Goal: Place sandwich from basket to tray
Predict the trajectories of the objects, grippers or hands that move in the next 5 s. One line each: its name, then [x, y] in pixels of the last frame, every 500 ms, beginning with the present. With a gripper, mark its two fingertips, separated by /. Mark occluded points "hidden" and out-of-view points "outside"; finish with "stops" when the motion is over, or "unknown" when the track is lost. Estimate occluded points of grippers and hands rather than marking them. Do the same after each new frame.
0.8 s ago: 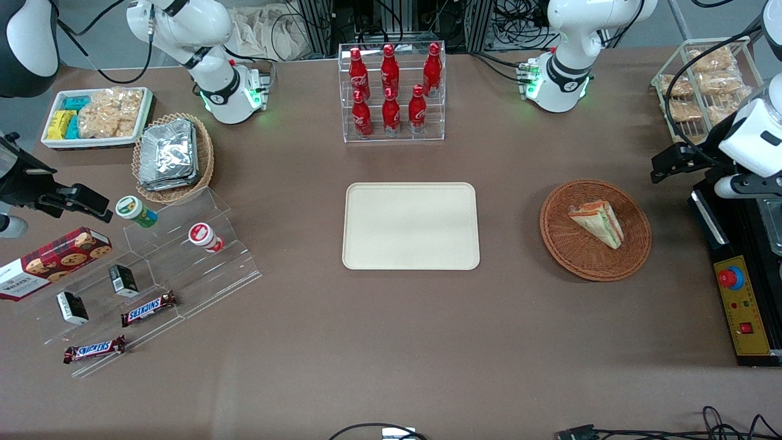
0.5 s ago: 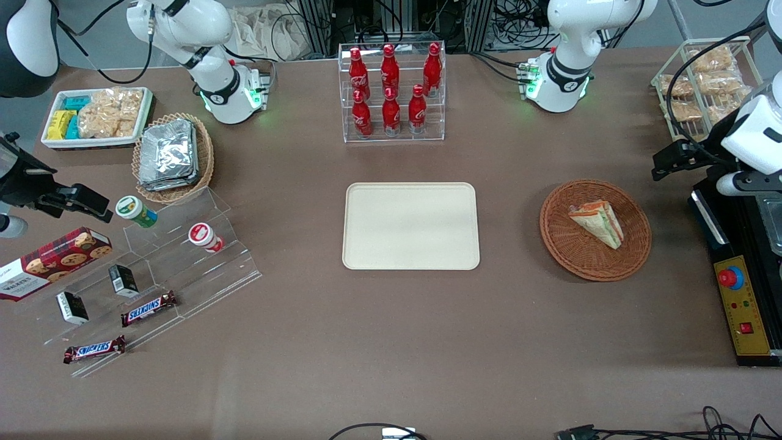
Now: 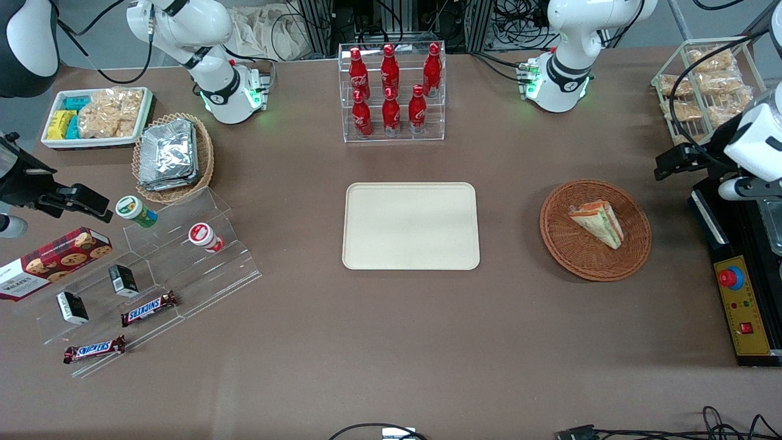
wrapped triangular sandwich: [598, 224] [598, 224] [598, 224] [598, 224] [598, 224] [598, 224] [598, 224] [610, 225] [603, 225] [568, 221] [526, 218]
gripper: [659, 176]/[708, 174] [638, 189]/[679, 183] [622, 196]/[656, 185] [605, 207]/[634, 194] [596, 218]/[622, 204] [590, 222]/[615, 208] [594, 221]/[606, 214] [605, 223]/[613, 219] [606, 214]/[612, 214] [568, 208]/[575, 208] [515, 197]/[521, 198]

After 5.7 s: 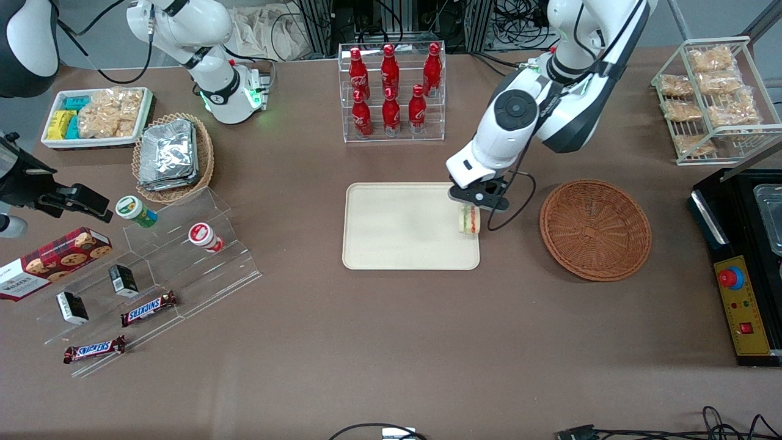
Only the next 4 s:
wrapped triangular sandwich: [469, 214] [458, 216] stops
gripper: [467, 195]/[473, 197] [454, 202]/[459, 204] [450, 206]/[455, 208] [442, 206]/[461, 211] [449, 235]/[484, 233] [475, 257]/[513, 250] [491, 261]/[530, 253] [546, 240]/[589, 235] [618, 194]/[667, 190]

